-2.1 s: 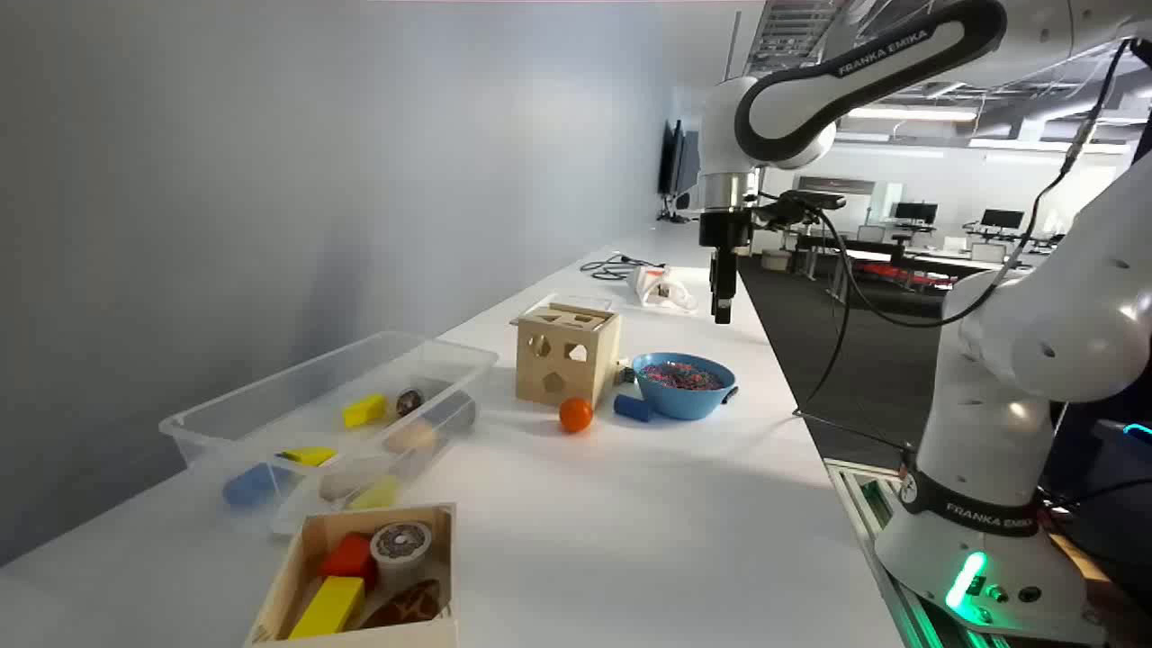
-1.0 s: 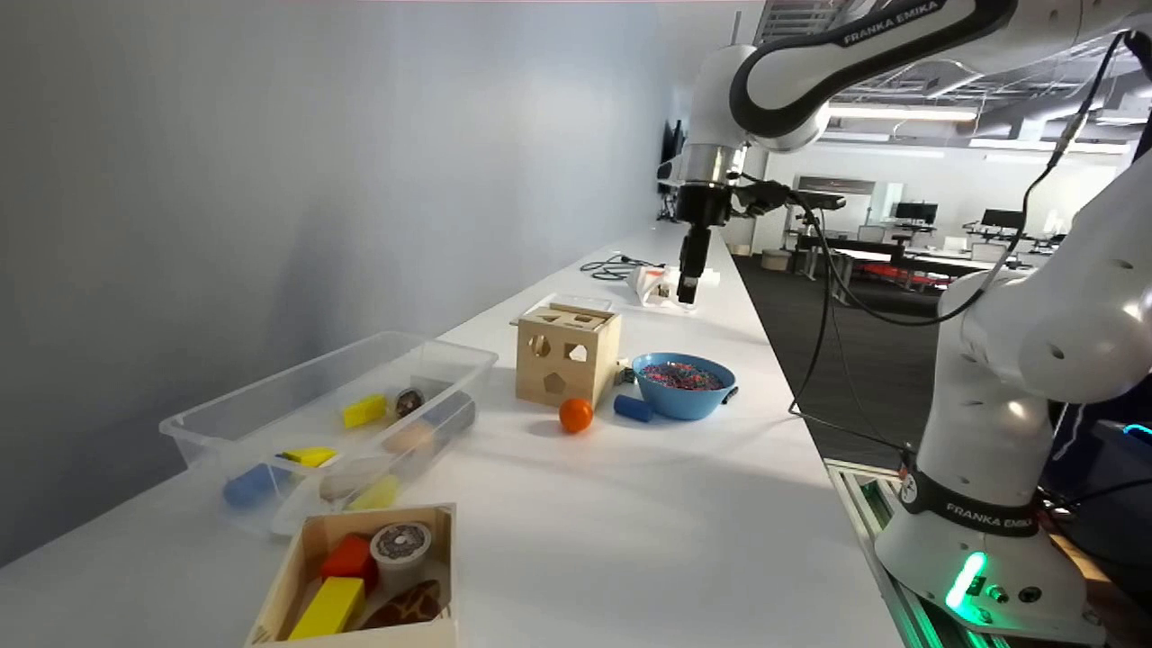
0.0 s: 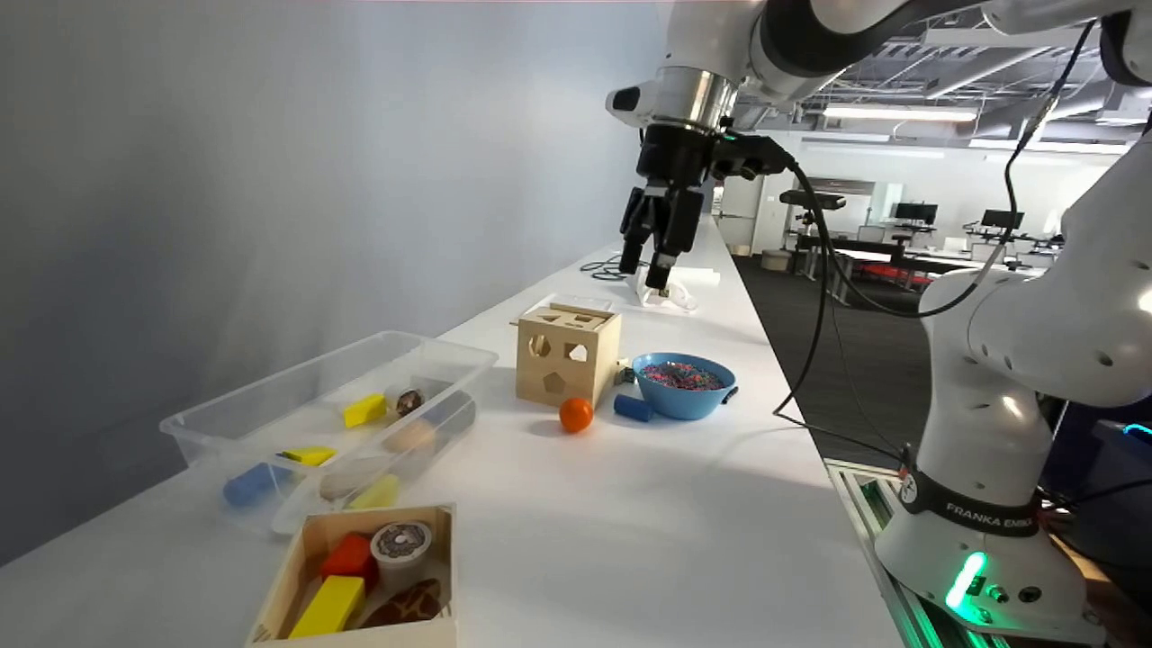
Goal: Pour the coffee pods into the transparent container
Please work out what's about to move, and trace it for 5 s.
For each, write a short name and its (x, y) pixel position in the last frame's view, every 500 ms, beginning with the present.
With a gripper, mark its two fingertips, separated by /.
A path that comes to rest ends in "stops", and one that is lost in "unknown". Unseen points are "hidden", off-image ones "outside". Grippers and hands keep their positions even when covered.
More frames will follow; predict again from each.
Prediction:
open wooden box: (358, 590) (358, 590) (358, 590) (358, 590) (358, 590) (358, 590) (358, 590) (358, 590) (361, 589) (363, 587) (379, 544)
white coffee pod: (401, 553) (401, 553) (401, 553) (401, 553) (401, 553) (401, 553) (401, 553) (400, 553) (382, 552) (363, 551) (375, 505)
yellow block: (329, 610) (329, 610) (329, 610) (329, 610) (329, 610) (329, 610) (329, 610) (329, 611) (324, 621) (319, 631) (338, 576)
red block: (349, 562) (349, 562) (349, 562) (349, 562) (349, 562) (349, 562) (349, 562) (348, 563) (327, 578) (306, 593) (319, 542)
brown patterned toy: (405, 608) (405, 608) (405, 608) (405, 608) (405, 608) (405, 608) (405, 608) (405, 608) (402, 603) (400, 598) (416, 546)
gripper: (628, 272)/(652, 287) (650, 338)/(680, 350) (658, 383)/(686, 416) (643, 400)/(628, 440) (582, 438)/(519, 479) (543, 462)/(464, 505) (510, 501)/(418, 542) (494, 556)/(423, 590) (465, 575)/(446, 583) (459, 555)/(452, 558) (474, 504)/(467, 507)

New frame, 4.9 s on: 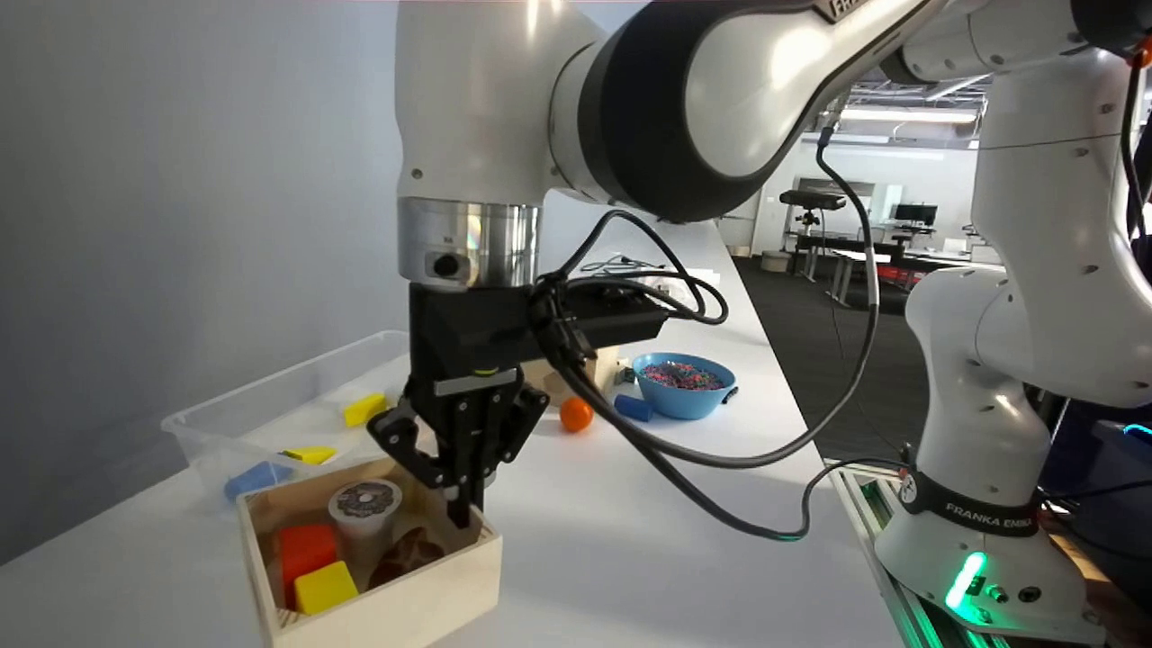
open wooden box: (369, 558) (406, 504) (437, 436) (412, 396) (361, 320) (336, 285) (341, 275) (337, 258) (332, 241) (328, 227) (332, 229)
white coffee pod: (365, 520) (400, 464) (430, 405) hidden hidden hidden hidden hidden hidden hidden hidden
yellow block: (328, 596) (367, 524) hidden hidden hidden hidden hidden hidden hidden hidden hidden
red block: (308, 560) (348, 495) (382, 421) hidden hidden hidden hidden hidden hidden hidden hidden
brown patterned toy: (407, 563) (442, 498) hidden hidden hidden hidden hidden hidden hidden hidden hidden
gripper: (466, 514)/(460, 517) (503, 466)/(497, 469) (522, 396)/(516, 397) (492, 393)/(486, 392) (446, 346)/(441, 344) (420, 328)/(414, 325) (427, 325)/(421, 321) (422, 293)/(417, 289) (386, 278)/(382, 275) (406, 230)/(402, 228) (417, 209)/(413, 208)

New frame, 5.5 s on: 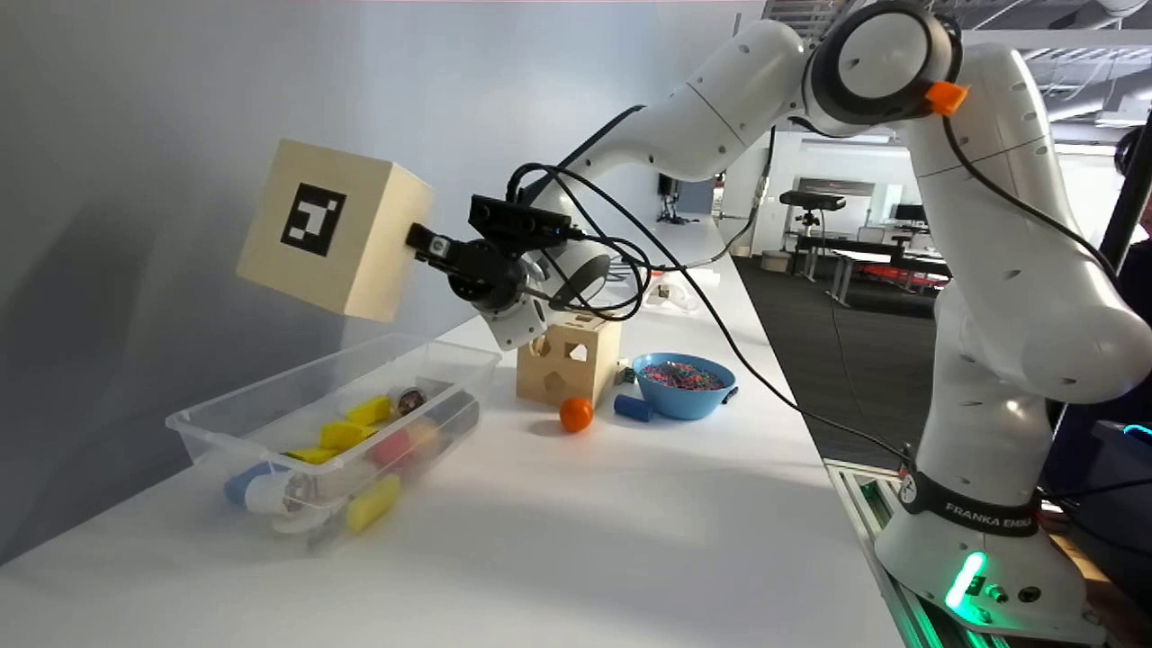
open wooden box: (335, 230) (364, 255) (409, 277) (514, 271) (553, 283) (563, 277) (572, 272) (567, 284) (561, 290) (565, 297) (572, 299)
gripper: (413, 239)/(408, 238) (446, 253)/(440, 251) (498, 290)/(492, 289) (583, 276)/(577, 275) (605, 281)/(601, 281) (619, 265)/(615, 264) (617, 268)/(613, 267) (605, 279)/(602, 278) (601, 293)/(597, 292) (604, 296)/(601, 296) (612, 296)/(609, 296)

